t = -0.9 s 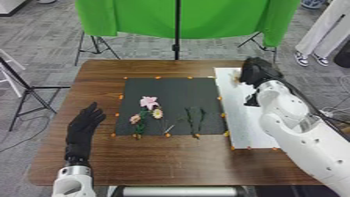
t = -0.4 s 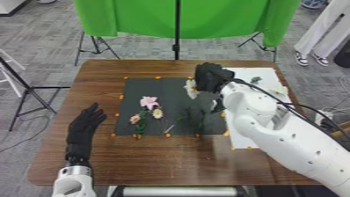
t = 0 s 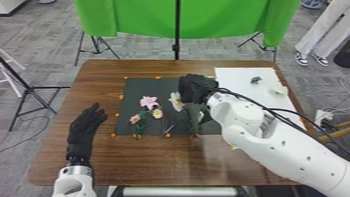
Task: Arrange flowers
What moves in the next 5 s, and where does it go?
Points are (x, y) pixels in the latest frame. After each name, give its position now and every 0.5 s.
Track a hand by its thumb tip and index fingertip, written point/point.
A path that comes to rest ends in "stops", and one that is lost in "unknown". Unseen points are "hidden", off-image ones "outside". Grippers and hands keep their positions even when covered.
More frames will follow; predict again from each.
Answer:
white flower with yellow centre: (177, 101) (171, 106) (176, 109) (175, 112) stops
white rose: (279, 89) (279, 89) (279, 89) (279, 89) (279, 89) (279, 89) (279, 89) (279, 89) (279, 89) (266, 88) (211, 85)
right robot hand: (183, 102)/(181, 100) (178, 108)/(175, 106) (180, 111)/(173, 108) (179, 112)/(173, 109) (178, 113)/(172, 111) (181, 109)/(169, 107) (223, 95)/(208, 91) (278, 81)/(264, 76) (281, 92)/(272, 89) (266, 92)/(260, 89) (216, 89)/(211, 88)

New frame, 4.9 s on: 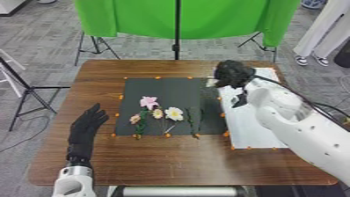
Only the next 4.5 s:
white rose: (215, 82) (196, 98) (196, 105) (197, 109) stops
small dark blue flower: hidden (256, 80) (256, 80) hidden hidden hidden (247, 90) (220, 103) (212, 118) (211, 119)
right robot hand: (220, 86)/(215, 85) (203, 100)/(197, 98) (207, 105)/(197, 105) (225, 91)/(206, 91) (241, 83)/(222, 82) (249, 88)/(238, 86) (249, 93)/(244, 91) (223, 106)/(219, 104) (216, 120)/(209, 117) (231, 120)/(213, 106)

